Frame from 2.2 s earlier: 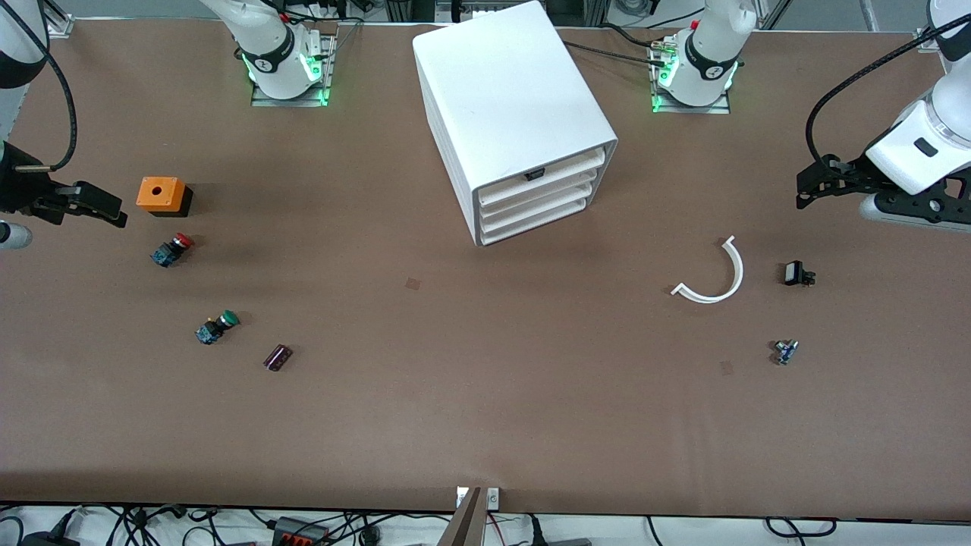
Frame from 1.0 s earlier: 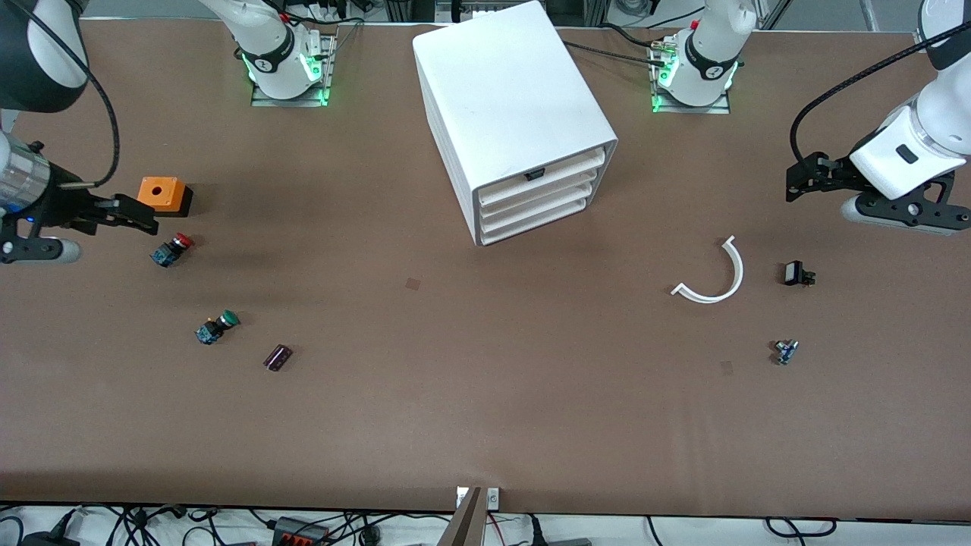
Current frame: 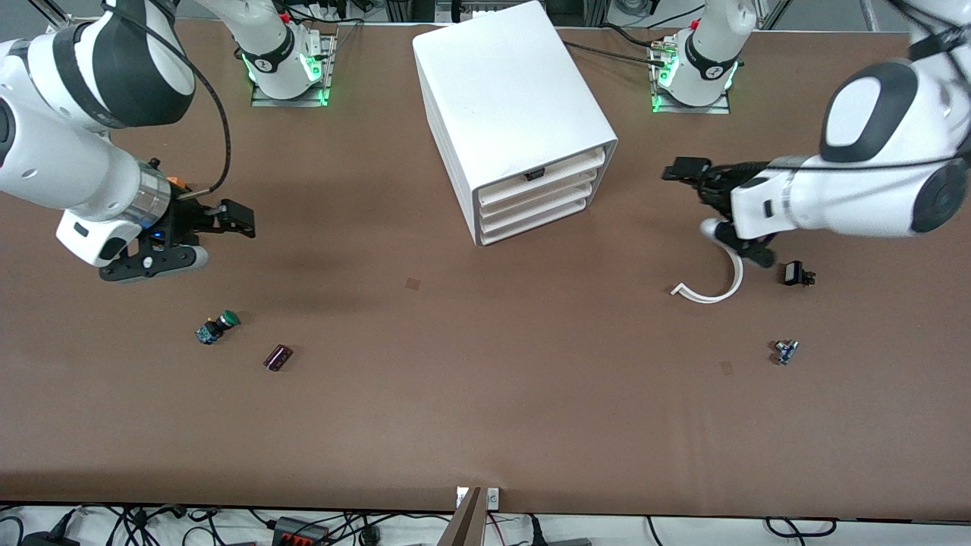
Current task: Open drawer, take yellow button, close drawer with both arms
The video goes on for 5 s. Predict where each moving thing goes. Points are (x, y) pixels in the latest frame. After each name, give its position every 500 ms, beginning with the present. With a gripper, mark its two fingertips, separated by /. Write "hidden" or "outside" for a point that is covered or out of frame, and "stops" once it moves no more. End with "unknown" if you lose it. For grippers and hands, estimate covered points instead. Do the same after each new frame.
white drawer: (523, 133) (523, 133) (523, 133) (523, 133) (534, 155) (544, 177) (552, 196) stops
robot's left gripper: (666, 174)/(701, 197) (603, 177)/(617, 202) (574, 166)/(577, 183) (569, 161)/(569, 167) (572, 170)/(572, 173) (589, 214)/(588, 217) (598, 230)/(601, 241) (639, 241)/(661, 250) (689, 266)/(731, 263) (706, 282)/(752, 273) (716, 302)/(763, 291)
robot's right gripper: (199, 243)/(250, 233) (248, 248)/(300, 233) (272, 257)/(324, 242) (313, 254)/(360, 238) (354, 260)/(401, 241) (403, 254)/(450, 230) (457, 252)/(505, 227) (511, 232)/(558, 211) (536, 228)/(579, 208) (539, 230)/(580, 211) (545, 234)/(580, 218)

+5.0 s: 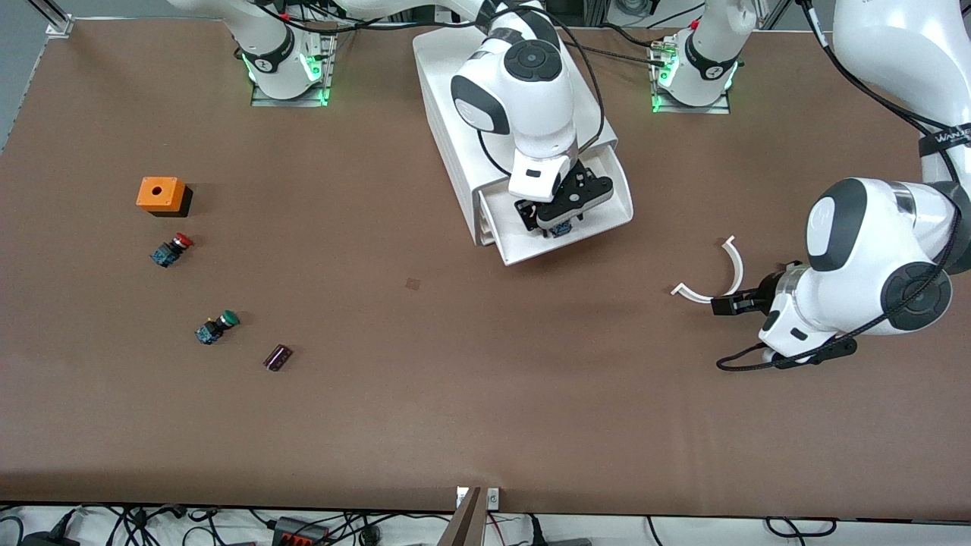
white drawer: (552, 196) (552, 196) (552, 196) (547, 186) (543, 177) (537, 166) (529, 149) (523, 133) stops
yellow push button: (554, 215) (534, 223) (514, 231) (439, 251) (365, 271) (301, 287) (308, 282) (319, 290) stops
robot's left gripper: (716, 302)/(763, 291) (711, 307)/(758, 297) (674, 317)/(719, 304) (594, 290)/(636, 276) (561, 258)/(602, 245) (544, 233)/(584, 222) (540, 208)/(581, 198) (533, 199)/(574, 189) (539, 197)/(581, 186) (637, 246)/(684, 241) (755, 261)/(808, 267)
robot's right gripper: (545, 234)/(580, 218) (553, 233)/(572, 224) (506, 245)/(528, 238) (381, 300)/(404, 297) (319, 308)/(340, 307) (295, 302)/(314, 301) (303, 297)/(321, 294) (311, 303)/(328, 301) (296, 309)/(335, 304) (231, 307)/(282, 303) (146, 287)/(204, 289)

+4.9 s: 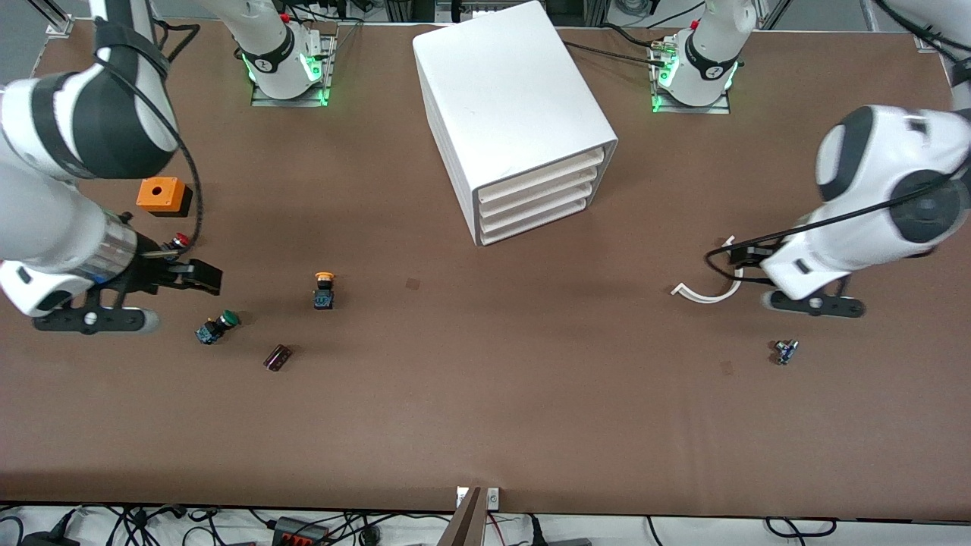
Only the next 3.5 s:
robot's left gripper: (740, 263)/(792, 269) (804, 221)/(867, 230) (822, 206)/(885, 214) (806, 193)/(868, 204) (807, 195)/(868, 205) (828, 203)/(889, 210) (816, 212)/(875, 220) (812, 213)/(872, 221)
robot's right gripper: (155, 288)/(212, 290) (76, 279)/(134, 287) (37, 252)/(96, 258) (49, 229)/(109, 234) (57, 213)/(116, 215) stops

